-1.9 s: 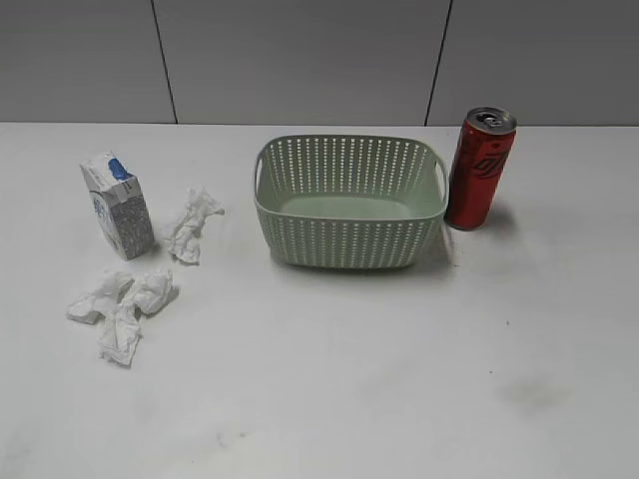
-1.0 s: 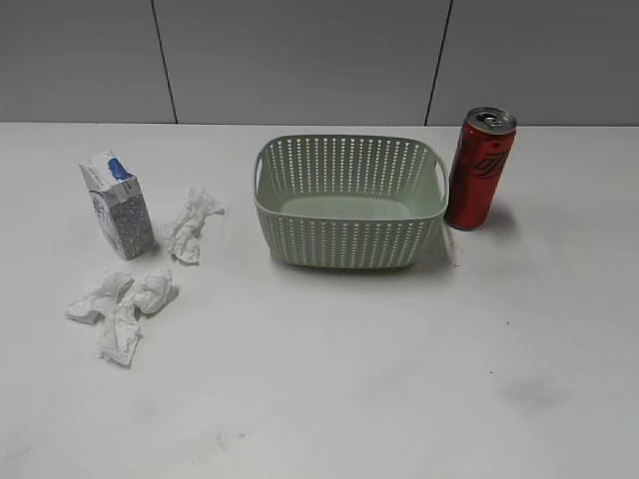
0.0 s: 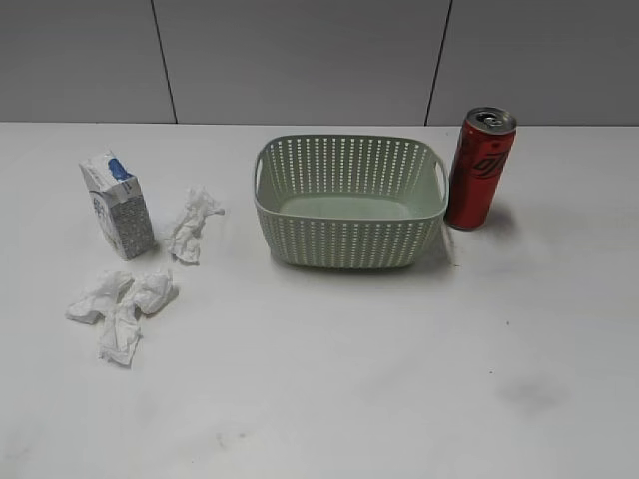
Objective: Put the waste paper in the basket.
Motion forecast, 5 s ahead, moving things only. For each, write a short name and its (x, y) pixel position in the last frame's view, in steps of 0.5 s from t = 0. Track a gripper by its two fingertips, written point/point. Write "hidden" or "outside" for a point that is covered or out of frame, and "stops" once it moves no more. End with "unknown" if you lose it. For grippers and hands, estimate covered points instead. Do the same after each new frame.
small crumpled white tissue: (100, 296) (100, 296) (98, 298) (96, 300) (90, 289) (107, 214) (205, 88) (305, 115) (307, 209) stops
robot's left gripper: outside outside outside/(40, 236) (70, 270)/(114, 288) (82, 289)/(109, 300) (88, 235)/(89, 235) (237, 77)/(237, 77) (307, 107)/(317, 112) (277, 120)/(328, 143) (139, 149)/(198, 169) (97, 273)/(151, 290)

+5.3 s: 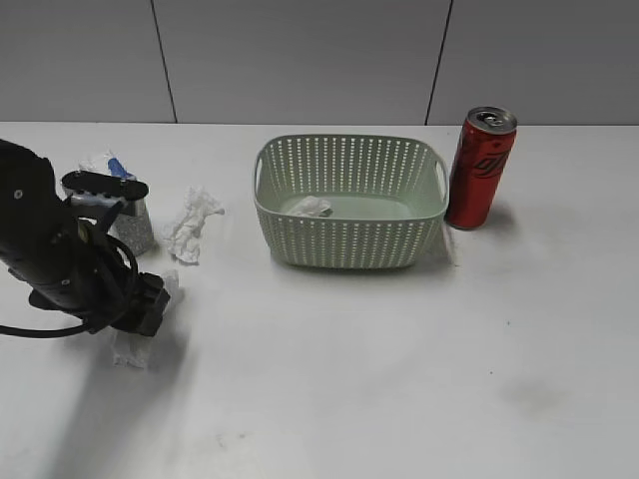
twisted white tissue: (144, 318) (159, 195) (174, 71) (248, 65) (342, 124) (330, 112) (318, 126) (319, 190) (323, 196) stops
long crumpled white tissue: (190, 226) (190, 226) (190, 226) (190, 226) (190, 226) (190, 226) (190, 226) (190, 226) (190, 226) (192, 207) (196, 177)
robot's left gripper: (101, 310)/(153, 325) (122, 327)/(128, 329) (124, 147)/(124, 147) (290, 45)/(291, 45) (294, 128)/(336, 146) (262, 110)/(314, 130) (255, 103)/(306, 118) (252, 131)/(301, 144) (167, 140)/(204, 166) (170, 192)/(201, 218) (182, 222)/(207, 242)

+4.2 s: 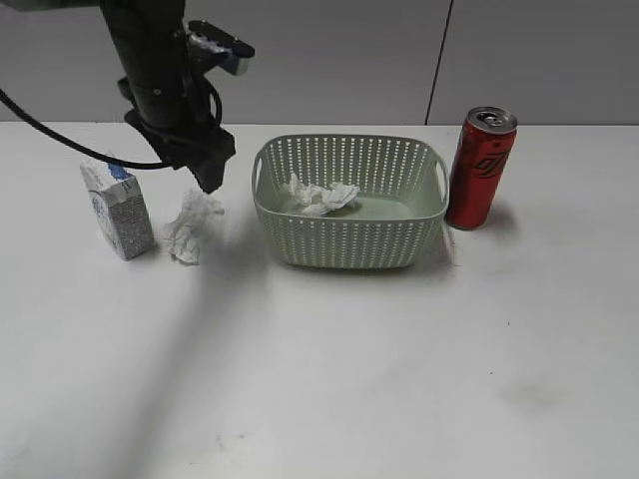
long crumpled white tissue: (190, 226) (193, 195) (197, 165) (232, 47) (380, 55) (375, 165) (365, 199) (361, 209) stops
robot's left gripper: (178, 161)/(211, 187) (178, 210)/(208, 235) (191, 210)/(201, 219) (229, 44)/(230, 44) (382, 48)/(382, 49) (366, 162)/(373, 167) (344, 125)/(390, 153) (151, 56)/(204, 74) (10, 77)/(67, 87) outside outside

